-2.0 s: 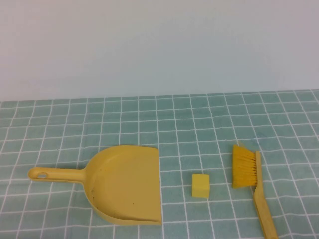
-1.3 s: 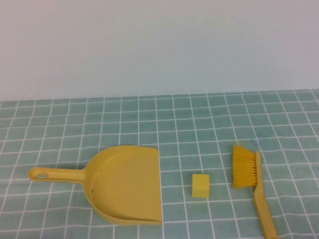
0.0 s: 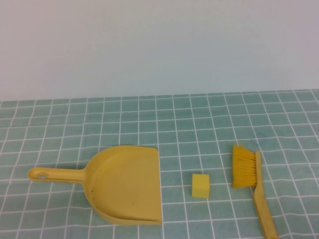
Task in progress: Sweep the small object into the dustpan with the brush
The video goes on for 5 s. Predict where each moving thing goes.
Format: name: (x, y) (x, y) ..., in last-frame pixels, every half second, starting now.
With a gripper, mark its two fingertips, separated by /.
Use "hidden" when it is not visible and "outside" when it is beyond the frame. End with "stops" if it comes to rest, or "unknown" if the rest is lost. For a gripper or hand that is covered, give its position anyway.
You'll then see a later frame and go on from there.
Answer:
robot's left gripper: outside outside outside outside outside (7, 125)/(7, 125) (46, 138)/(46, 138) (57, 140)/(57, 140) (57, 140)/(57, 140) (12, 115)/(12, 115) (39, 198)/(39, 198)

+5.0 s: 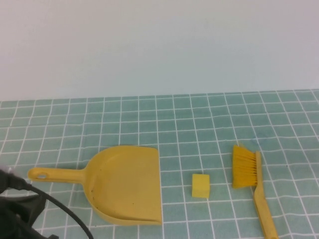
robot's left gripper: (39, 198)/(39, 198) (61, 161)/(61, 161) (75, 160)/(75, 160) (76, 157)/(76, 157) (102, 167)/(102, 167) (141, 192)/(141, 192) (135, 200)/(135, 200) (120, 191)/(120, 191) (123, 174)/(123, 174) (114, 191)/(114, 191) (113, 189)/(113, 189)
robot's right gripper: outside outside outside outside outside outside (306, 159)/(306, 159) (296, 199)/(296, 199) outside (282, 201)/(283, 200) (267, 224)/(277, 222)

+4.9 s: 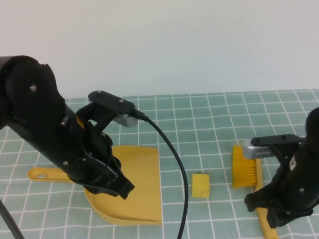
yellow hand brush: (253, 185) (253, 185) (253, 185) (264, 168) (274, 151) (285, 133) (272, 151) (261, 164) (239, 166) (222, 155) (220, 153)
robot's left gripper: (113, 189)/(113, 189) (113, 188)/(113, 188) (113, 187)/(113, 187) (113, 186)/(113, 186) (128, 172)/(128, 172) (210, 153)/(210, 153) (223, 166)/(223, 166) (215, 170)/(227, 162) (213, 167)/(229, 157) (225, 162)/(244, 154) (232, 159)/(237, 157)
robot's right gripper: (271, 224)/(276, 223) outside outside outside (281, 223)/(291, 220) (311, 207)/outside (308, 230)/(318, 225) outside/(304, 234) outside/(282, 234) (250, 222)/(259, 217) (244, 223)/(253, 218)

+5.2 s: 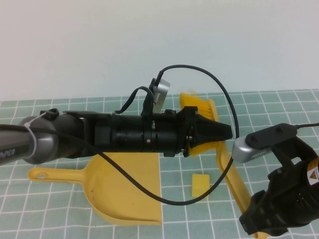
yellow hand brush: (219, 152) (220, 155) (216, 136) (213, 118) (210, 106) (209, 104) (213, 96) (215, 91) (216, 84) (242, 65) (253, 132)
robot's left gripper: (233, 160)/(237, 157) (237, 162)/(241, 161) (230, 155)/(232, 156) (232, 139)/(235, 143) (232, 119)/(235, 124) (231, 120)/(234, 126) (236, 112)/(238, 117) (240, 105)/(242, 110) (207, 141)/(216, 158) (148, 140)/(156, 162) (68, 128)/(74, 150)
robot's right gripper: (244, 222)/(253, 217) (232, 229)/(250, 206) (250, 213)/(263, 184) (250, 172)/(258, 145) (242, 156)/(244, 135) (223, 175)/(223, 158) (212, 179)/(212, 161) (212, 174)/(212, 167) (214, 166)/(214, 160) (267, 137)/(272, 133) (281, 193)/(287, 190)

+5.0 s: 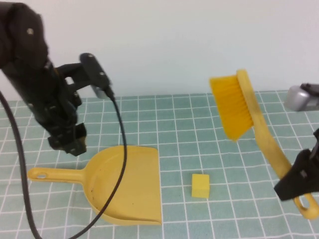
yellow dustpan: (116, 184) (116, 184) (116, 184) (116, 184) (118, 184) (121, 184) (126, 183) (128, 181) (132, 179) (135, 178) (138, 178)
yellow hand brush: (253, 132) (254, 169) (252, 163) (251, 157) (255, 164) (261, 176) (253, 194) (213, 197) (171, 185) (181, 183) (211, 177)
small yellow cube: (201, 186) (201, 186) (201, 186) (201, 186) (201, 186) (201, 186) (201, 186) (185, 184) (148, 180) (124, 183) (127, 183)
robot's left gripper: (68, 128)/(74, 150) (51, 151)/(49, 174) (60, 164)/(56, 182) (66, 166)/(62, 183) (72, 175)/(71, 186) (72, 179)/(70, 189) (84, 160)/(81, 171) (88, 161)/(86, 171) (92, 159)/(89, 170) (93, 160)/(91, 170) (95, 159)/(93, 169)
robot's right gripper: (281, 193)/(287, 190) (284, 228)/(289, 226) (279, 223)/(284, 220) (276, 215)/(281, 212) (272, 211)/(278, 209) (305, 235)/(313, 233) outside outside (183, 235)/(191, 232) (210, 237)/(217, 232) (243, 232)/(250, 226)

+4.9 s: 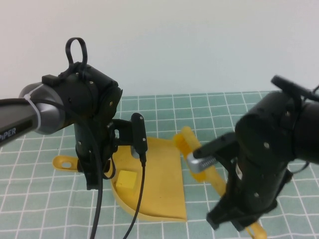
yellow dustpan: (138, 177) (141, 182) (143, 189) stops
yellow hand brush: (209, 174) (218, 188) (218, 189) (223, 175) (227, 160) (240, 169) (240, 178) (246, 182) (249, 182) stops
small yellow cube: (127, 182) (129, 187) (130, 195) stops
robot's left gripper: (96, 159)/(94, 170) (98, 164)/(96, 174) (98, 176)/(96, 186) (99, 172)/(97, 187) (97, 148)/(98, 164) (103, 120)/(111, 134) (109, 129)/(117, 143) (109, 130)/(117, 144) (109, 132)/(116, 146) (109, 143)/(112, 148) (109, 149)/(109, 149)
robot's right gripper: (237, 224)/(245, 219) outside/(255, 236) outside/(256, 237) outside/(250, 235) (244, 210)/(251, 207) (253, 221)/(261, 219) (254, 232)/(261, 230) (251, 232)/(265, 229) (254, 230)/(270, 226) (295, 169)/(296, 168) outside

